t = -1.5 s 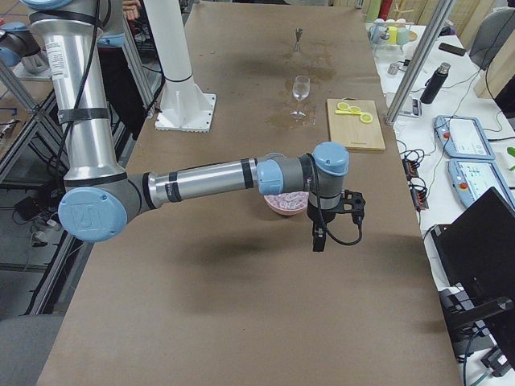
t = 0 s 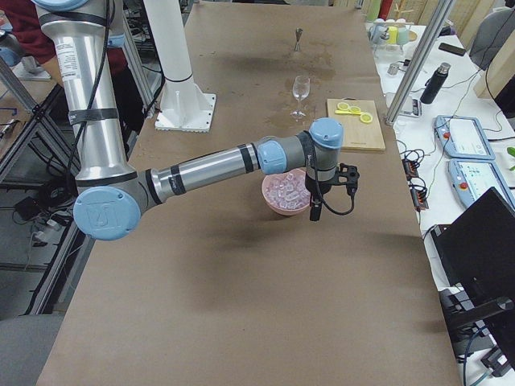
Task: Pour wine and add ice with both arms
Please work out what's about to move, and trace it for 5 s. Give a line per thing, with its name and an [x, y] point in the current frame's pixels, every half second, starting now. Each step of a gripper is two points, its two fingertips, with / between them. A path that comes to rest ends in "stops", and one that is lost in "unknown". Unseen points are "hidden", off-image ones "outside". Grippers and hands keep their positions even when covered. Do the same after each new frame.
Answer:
robot's left gripper: outside [304, 1]/[301, 6] [302, 14]/[300, 18] [301, 21]/[298, 26] [300, 27]/[298, 33] [302, 29]/[300, 34] [302, 29]/[300, 35] [300, 31]/[297, 35] [296, 33]/[293, 37] stops
robot's right gripper: [315, 196]/[314, 219] [309, 192]/[306, 213] [305, 187]/[301, 207] [302, 181]/[297, 199] [290, 181]/[285, 198] [283, 183]/[279, 199] [282, 185]/[278, 199] [282, 189]/[278, 201] stops

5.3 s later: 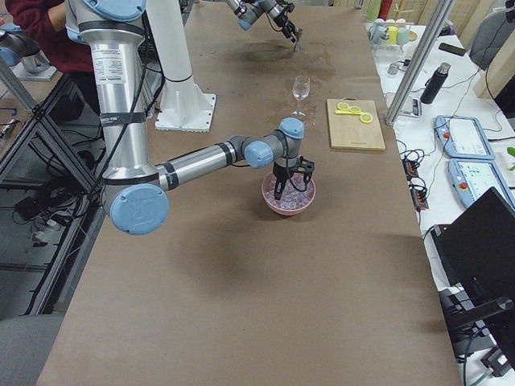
clear ice cube: [278, 198] [278, 197] [282, 194] [285, 192] [290, 188] [295, 185] [300, 181] [305, 178] [310, 174] [313, 172] [314, 171]
robot's right gripper: [280, 193]/[278, 199] [280, 193]/[278, 198] [283, 191]/[282, 195] [287, 187]/[286, 192] [294, 182]/[293, 187] [300, 176]/[299, 181] [301, 178]/[300, 182] [305, 174]/[305, 179] [311, 170]/[310, 175] [313, 167]/[312, 172] [314, 166]/[313, 171]

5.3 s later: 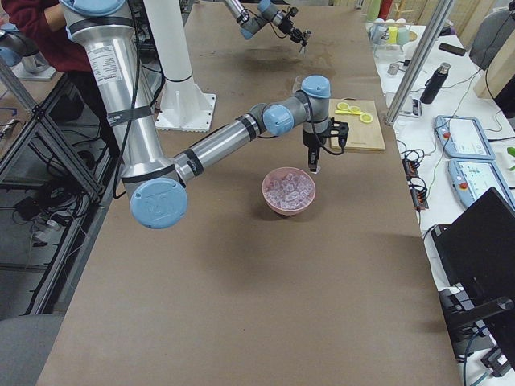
steel jigger: [305, 42] [309, 40] [314, 37] [315, 42] [311, 51] [306, 60] [305, 61] [304, 62] stops
clear ice cube: [315, 170] [318, 165] [321, 160] [322, 158] [323, 157] [323, 157] [324, 155] stops
robot's left gripper: [306, 44]/[305, 45] [313, 44]/[312, 45] [316, 39]/[315, 40] [317, 44]/[316, 45] [312, 54]/[311, 56] [307, 61]/[305, 64] stops
robot's right gripper: [314, 166]/[314, 171] [316, 163]/[316, 168] [321, 154]/[321, 159] [322, 152]/[321, 157] [322, 153]/[322, 158] [323, 151]/[322, 156] stops

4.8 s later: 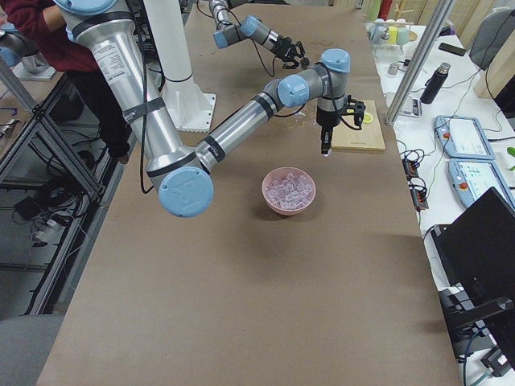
clear ice cube: [326, 154] [326, 153] [326, 152] [330, 145] [332, 136] [332, 126] [332, 120] [332, 115] [333, 110] [333, 101] [334, 93]
robot's left gripper: [308, 63]/[306, 67] [306, 64]/[304, 68] [307, 63]/[304, 67] [308, 62]/[305, 65] [309, 60]/[306, 64] [310, 58]/[308, 62] [311, 57]/[309, 60] [312, 57]/[309, 60] [313, 53]/[311, 57] stops
robot's right gripper: [325, 148]/[324, 153] [324, 148]/[324, 153] [326, 145]/[325, 150] [329, 139]/[329, 144] [331, 132]/[331, 137] [330, 122]/[331, 127] [331, 116]/[332, 121] [331, 114]/[332, 118] [330, 106]/[331, 111] [331, 100]/[332, 105] [331, 89]/[333, 93]

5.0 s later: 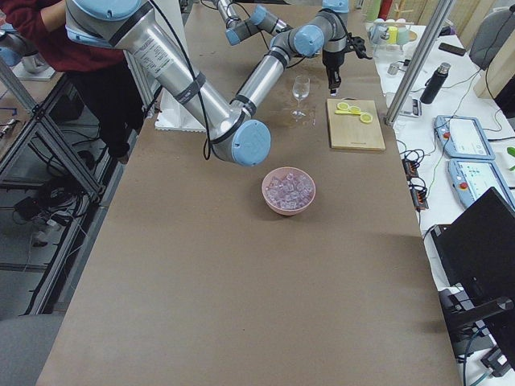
clear ice cube: [334, 93] [327, 87] [320, 80] [314, 76] [308, 76] [304, 80] [303, 88] [302, 92] stops
robot's left gripper: [316, 52]/[314, 55] [316, 48]/[313, 51] [313, 49]/[310, 52] [315, 40]/[313, 42] [311, 30]/[310, 32] [309, 31]/[308, 33] [308, 33]/[307, 35] [308, 34]/[307, 36] stops
robot's right gripper: [331, 89]/[333, 93] [323, 80]/[325, 83] [316, 78]/[318, 81] [311, 72]/[313, 74] [304, 72]/[306, 75] [301, 76]/[303, 78] [300, 74]/[304, 79] [307, 67]/[315, 77] [316, 86]/[323, 97] [326, 119]/[333, 132] [333, 160]/[337, 179]

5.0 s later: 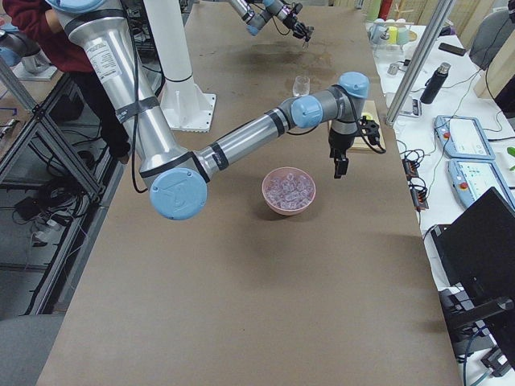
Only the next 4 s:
robot's left gripper: [309, 38]/[308, 40] [309, 38]/[308, 41] [310, 38]/[308, 41] [310, 35]/[306, 41] [312, 30]/[307, 36] [316, 14]/[314, 19] outside outside outside
robot's right gripper: [332, 158]/[337, 177] [339, 186]/[340, 208] [334, 210]/[333, 234] [316, 227]/[314, 253] [306, 234]/[301, 261] [305, 237]/[301, 263] [309, 234]/[304, 261] stops

